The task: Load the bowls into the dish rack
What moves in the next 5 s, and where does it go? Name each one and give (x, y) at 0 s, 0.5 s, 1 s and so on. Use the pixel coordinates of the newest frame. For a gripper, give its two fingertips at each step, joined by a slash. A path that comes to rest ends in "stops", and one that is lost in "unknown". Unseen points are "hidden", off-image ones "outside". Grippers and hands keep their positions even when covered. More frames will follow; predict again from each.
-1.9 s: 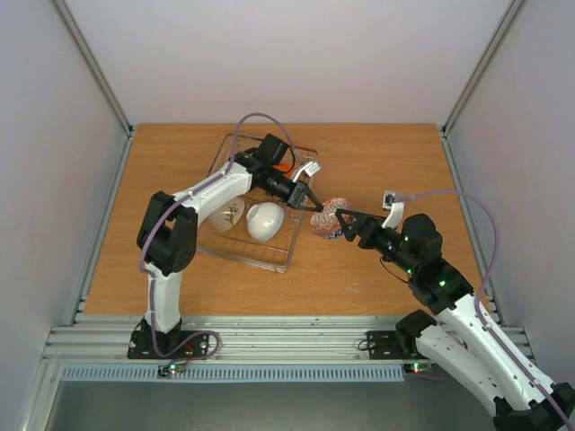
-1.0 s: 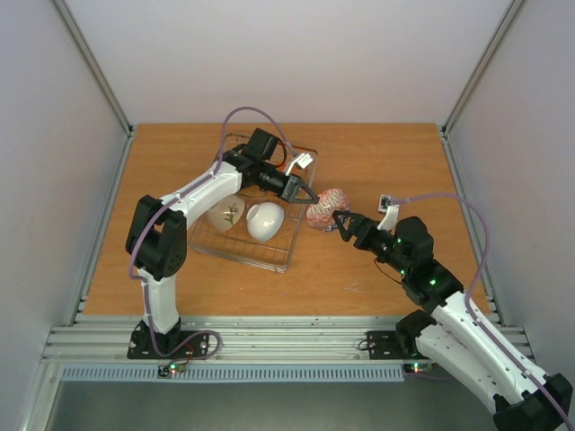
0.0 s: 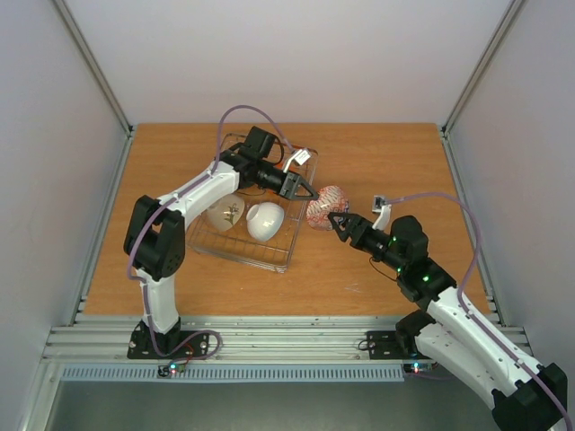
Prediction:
red and blue patterned bowl: (327, 208) (319, 194) (306, 179) (294, 175) (296, 187) (294, 193) (291, 195) (290, 195) (288, 194) (287, 191) (294, 175)
robot's left gripper: (317, 196)/(319, 197) (300, 182)/(313, 190) (238, 150)/(262, 169) (217, 165)/(245, 188) (216, 169)/(245, 193) stops
robot's right gripper: (327, 214)/(341, 209) (326, 204)/(344, 199) (291, 181)/(311, 173) (278, 174)/(297, 163) (279, 179)/(298, 166) (277, 194)/(293, 178) (278, 198)/(292, 182) (285, 195)/(296, 181) (295, 187)/(296, 186) (299, 179)/(300, 177) (309, 162)/(310, 160)

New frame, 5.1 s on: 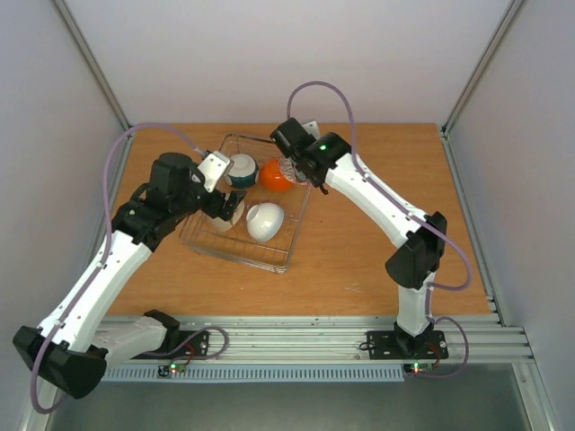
red and blue patterned bowl: (296, 170) (273, 177) (260, 183) (253, 188) (250, 195) (252, 204) (249, 207) (246, 204) stops
robot's left gripper: (214, 170)/(244, 192) (218, 172)/(248, 191) (220, 173)/(249, 192) (229, 178)/(242, 187) (234, 180)/(236, 181) (248, 194)/(249, 195) (241, 193)/(242, 194) (246, 196)/(246, 197) stops
robot's right gripper: (311, 155)/(313, 154) (286, 167)/(288, 166) (272, 174)/(274, 172) (264, 182)/(266, 180) (259, 185)/(261, 183) (258, 195)/(280, 173) (259, 219)/(276, 192) (253, 222)/(267, 192) (245, 222)/(258, 191) (244, 218)/(254, 195) (244, 218)/(254, 195)

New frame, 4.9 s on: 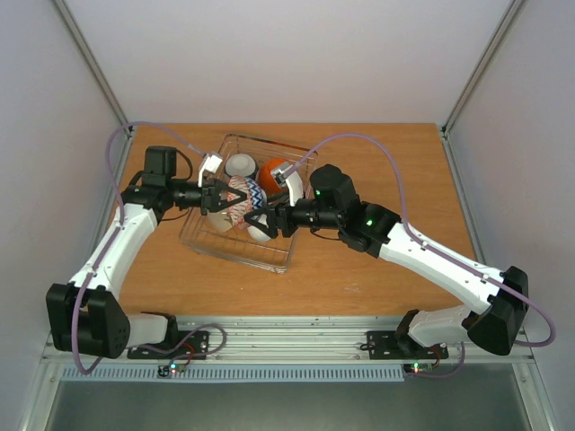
red and blue patterned bowl: (246, 202) (247, 192) (254, 183) (276, 181) (283, 183) (287, 189) (288, 192) (288, 191) (287, 193) (291, 196) (295, 200)
robot's left gripper: (246, 195)/(246, 196) (247, 194)/(249, 204) (223, 178)/(238, 195) stops
robot's right gripper: (244, 217)/(254, 195) (245, 217)/(257, 194) (242, 188)/(260, 168) (262, 185)/(279, 167) (271, 187)/(287, 171) (274, 193)/(289, 176) (276, 195)/(289, 177) (278, 194)/(291, 176) (279, 197)/(290, 178) (282, 204)/(292, 184) (284, 210)/(294, 190)

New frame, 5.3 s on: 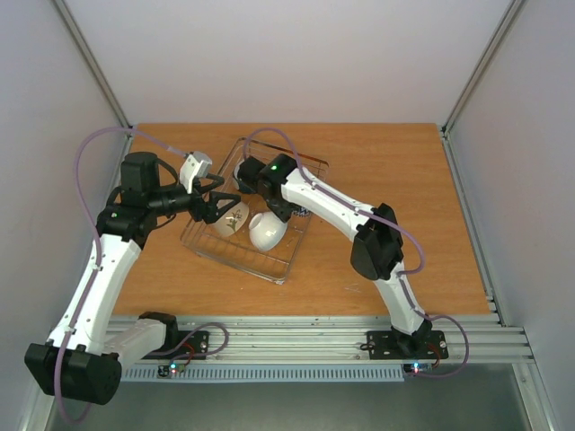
red and blue patterned bowl: (297, 202) (297, 205) (296, 205) (297, 204) (298, 202) (300, 197) (304, 192) (306, 187) (309, 183) stops
wire dish rack: (257, 209) (257, 209) (257, 209) (257, 209) (257, 209) (259, 209) (270, 207) (282, 204) (293, 201) stops
white bowl: (268, 231) (268, 231) (268, 231) (268, 231) (268, 231) (270, 230) (285, 227) (298, 222) (310, 217) stops
beige floral bowl: (229, 217) (229, 217) (229, 217) (229, 217) (229, 217) (231, 218) (245, 219) (257, 219) (270, 218) stops
teal and white bowl: (249, 177) (249, 177) (249, 177) (249, 177) (249, 177) (250, 177) (254, 177) (258, 177) (262, 176) stops
orange bowl: hidden hidden hidden hidden hidden hidden (291, 178) (293, 174) (296, 170) stops
robot's left gripper: (224, 179)/(239, 197) (217, 176)/(236, 192) (199, 197)/(216, 204) (196, 209)/(197, 209) (181, 217)/(181, 217) (192, 231)/(192, 231) (204, 241)/(204, 241) (227, 254)/(227, 254) (235, 247)/(238, 252) (232, 227)/(241, 237) (232, 227)/(240, 237)
robot's right gripper: (285, 208)/(296, 187) (285, 211)/(296, 190) (284, 212)/(296, 191) (285, 209)/(297, 189) (285, 207)/(298, 187) (288, 202)/(301, 182) (291, 198)/(305, 178) (297, 192)/(312, 173) (298, 183)/(312, 166) (305, 185)/(319, 168) (305, 190)/(318, 172)

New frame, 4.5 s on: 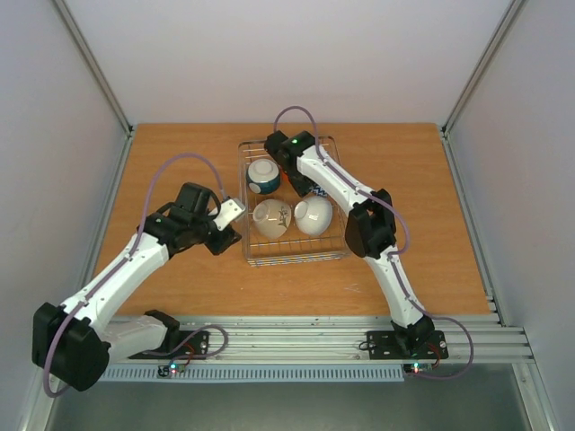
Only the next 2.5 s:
robot's left gripper: (232, 227)/(241, 237) (232, 227)/(240, 237) (231, 227)/(240, 237) (232, 227)/(240, 237) (231, 227)/(240, 237) (216, 214)/(230, 225)
robot's right gripper: (305, 186)/(319, 168) (305, 190)/(318, 172) (305, 190)/(318, 173) (299, 193)/(316, 172) (293, 177)/(314, 155) (308, 178)/(334, 157)

